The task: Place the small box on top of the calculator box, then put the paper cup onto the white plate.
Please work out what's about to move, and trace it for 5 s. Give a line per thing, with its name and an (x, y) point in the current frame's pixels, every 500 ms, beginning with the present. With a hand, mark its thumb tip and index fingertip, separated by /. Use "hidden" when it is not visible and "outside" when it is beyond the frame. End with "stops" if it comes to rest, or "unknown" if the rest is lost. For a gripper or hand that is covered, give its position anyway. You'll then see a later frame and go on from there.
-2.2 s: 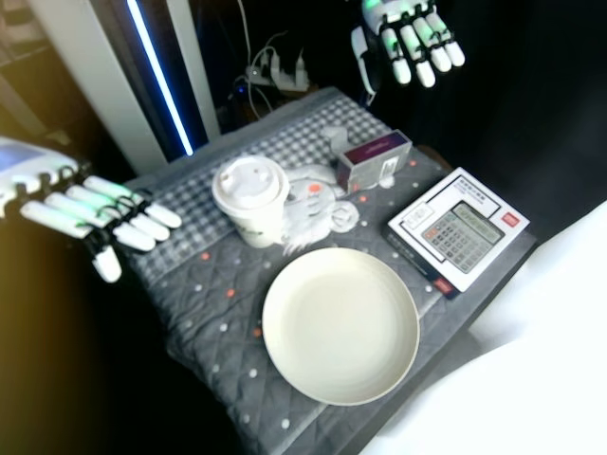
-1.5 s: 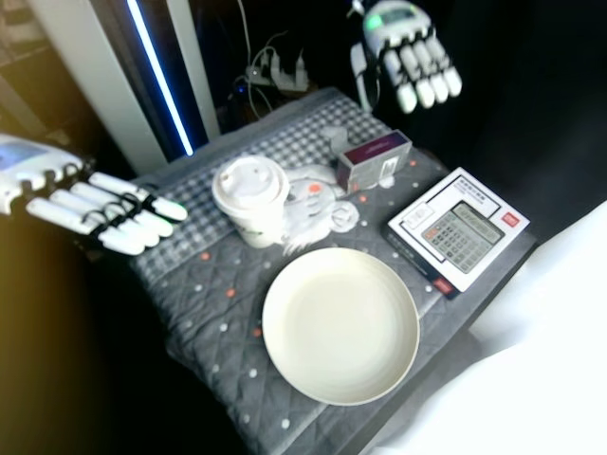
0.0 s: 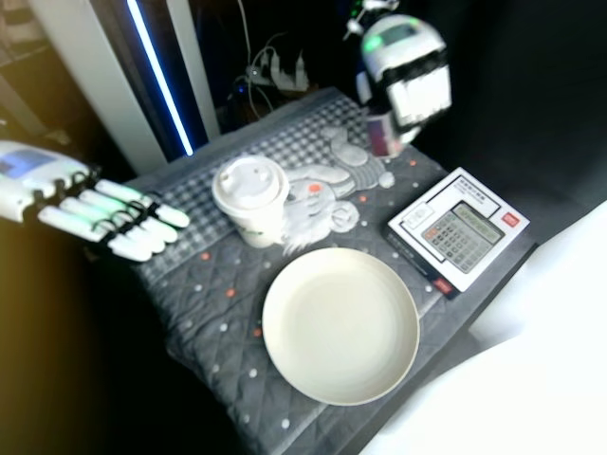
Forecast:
small purple and silver box: (385, 127) (445, 148) (461, 180) (469, 188) (475, 189) stops
white paper cup with lid: (252, 200) (252, 200) (252, 200) (252, 200) (252, 200) (252, 200) (252, 200) (252, 200) (252, 200) (257, 200) (265, 200)
left white robot hand: (110, 224)/(185, 222) (115, 232)/(185, 234) (117, 233)/(186, 236) (119, 233)/(188, 235) (119, 226)/(188, 226) (118, 211)/(188, 205) (147, 198)/(219, 178) (170, 193)/(243, 166) (187, 196)/(256, 167) (221, 198)/(284, 162) (231, 206)/(296, 157)
right white robot hand: (372, 123)/(403, 140) (422, 157)/(461, 166) (420, 175)/(491, 194) (412, 162)/(497, 173) (399, 138)/(482, 138) (375, 110)/(441, 100) (369, 105)/(426, 97) (374, 105)/(428, 99) (386, 103)/(442, 96) stops

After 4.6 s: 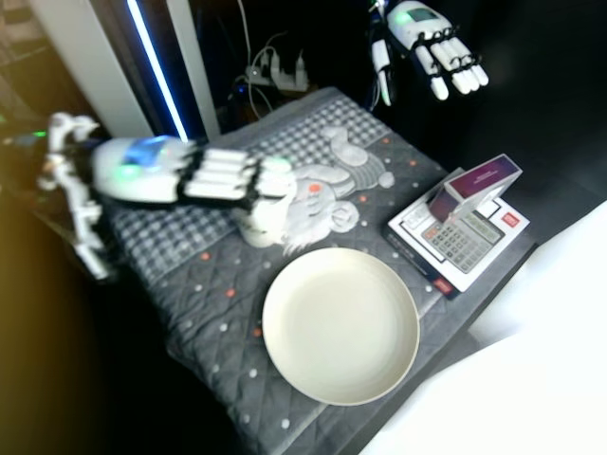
white paper cup with lid: (259, 200) (267, 200) (264, 200) (262, 200) (260, 200) (253, 202) (243, 204) (249, 232) (257, 259) (271, 287) (281, 297)
round white plate: (340, 326) (340, 326) (340, 326) (340, 326) (340, 326) (340, 326) (340, 326) (342, 327) (342, 326) (342, 318) (338, 313)
left white robot hand: (226, 201)/(287, 165) (232, 208)/(298, 155) (232, 207)/(298, 156) (232, 207)/(298, 157) (232, 207)/(299, 157) (222, 207)/(289, 172) (202, 218)/(276, 183) (215, 244)/(289, 224) (229, 271)/(302, 263) (244, 300)/(316, 299) (249, 311)/(329, 311)

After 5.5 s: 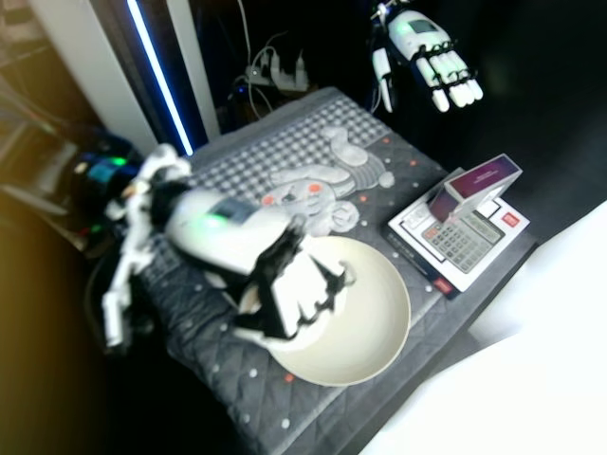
white paper cup with lid: (287, 297) (300, 284) (312, 270) (310, 262) (311, 261) (318, 264) stops
round white plate: (333, 311) (323, 304) (308, 294) (303, 287) stops
left white robot hand: (246, 311)/(340, 305) (261, 301)/(353, 299) (275, 289)/(369, 263) (273, 277)/(367, 247) (276, 264)/(365, 249) (284, 254)/(361, 251) (268, 230)/(352, 210) (244, 201)/(330, 160) (196, 173)/(283, 119) (133, 144)/(221, 83) (57, 133)/(144, 66)
right white robot hand: (389, 110)/(443, 109) (387, 112)/(442, 112) (388, 113)/(443, 112) (387, 113)/(442, 112) (387, 113)/(443, 112) (385, 113)/(442, 112) (384, 111)/(440, 110) (387, 107)/(443, 105) (389, 103)/(447, 99) (391, 99)/(450, 93) (397, 81)/(451, 64)

